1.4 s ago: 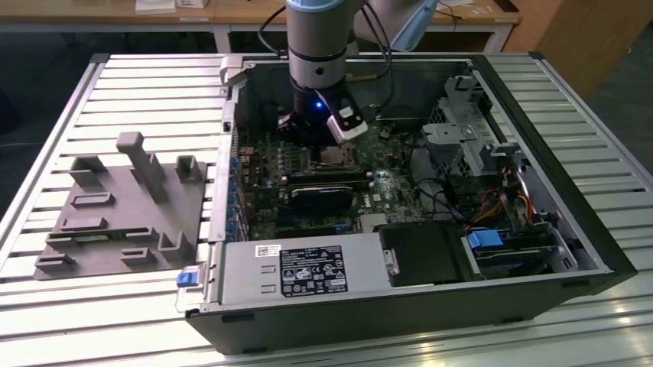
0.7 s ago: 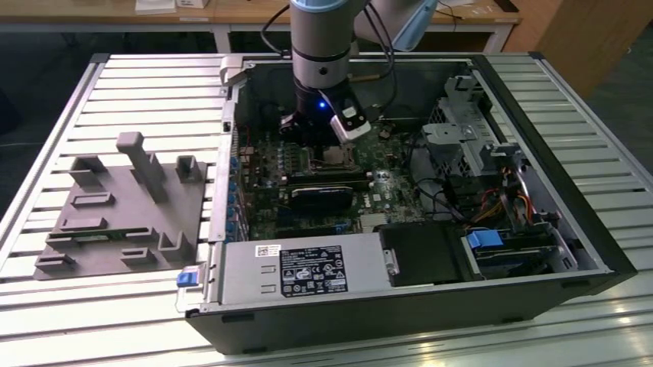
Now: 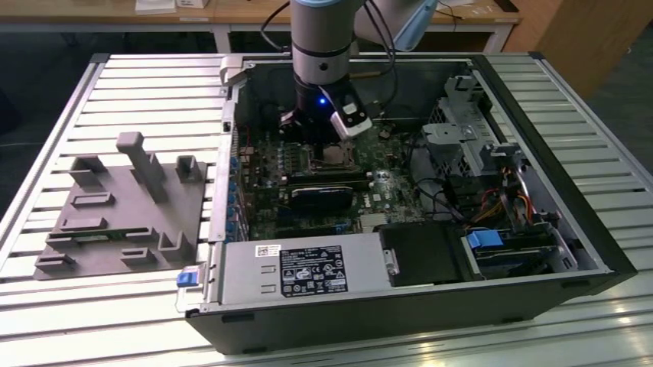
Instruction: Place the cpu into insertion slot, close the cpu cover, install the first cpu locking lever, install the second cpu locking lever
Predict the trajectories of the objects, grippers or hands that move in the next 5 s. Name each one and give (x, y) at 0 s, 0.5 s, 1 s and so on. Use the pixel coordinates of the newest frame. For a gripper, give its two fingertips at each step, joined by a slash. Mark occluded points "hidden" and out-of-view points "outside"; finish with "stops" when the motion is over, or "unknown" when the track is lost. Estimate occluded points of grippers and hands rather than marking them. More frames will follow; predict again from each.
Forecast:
gripper: (319, 160)/(319, 160) (320, 160)/(320, 160) (324, 159)/(324, 159) (331, 159)/(331, 159) (332, 159)/(332, 159) (333, 156)/(333, 156) (333, 152)/(333, 152) stops

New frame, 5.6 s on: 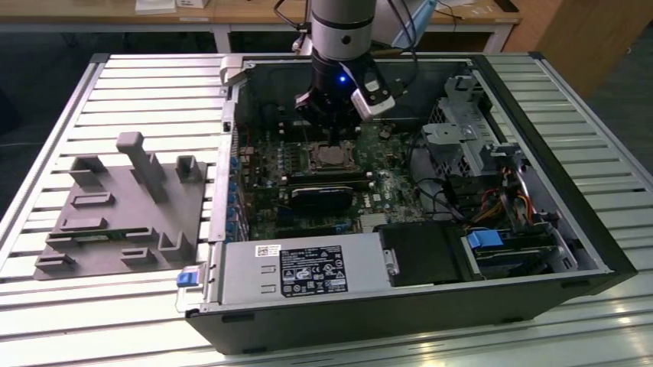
gripper: (334, 146)/(334, 146) (334, 146)/(334, 146) (330, 146)/(330, 146) (322, 147)/(321, 147) (312, 147)/(312, 147) (304, 147)/(304, 147) (302, 143)/(302, 143) (300, 138)/(300, 138) (297, 135)/(297, 135) (294, 131)/(294, 131) (294, 128)/(293, 128)

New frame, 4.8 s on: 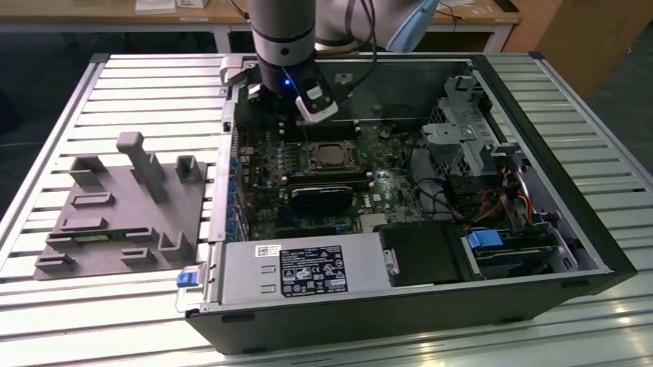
metal cpu locking lever: (304, 129) (304, 129) (306, 129) (308, 128) (314, 130) (319, 132) (324, 134) stops
gripper: (294, 129)/(294, 129) (294, 128)/(294, 128) (298, 128)/(298, 128) (305, 128)/(305, 128) (314, 127)/(314, 127) (317, 127)/(316, 127) (319, 127)/(318, 127) (325, 127)/(325, 127) (329, 127)/(329, 127) stops

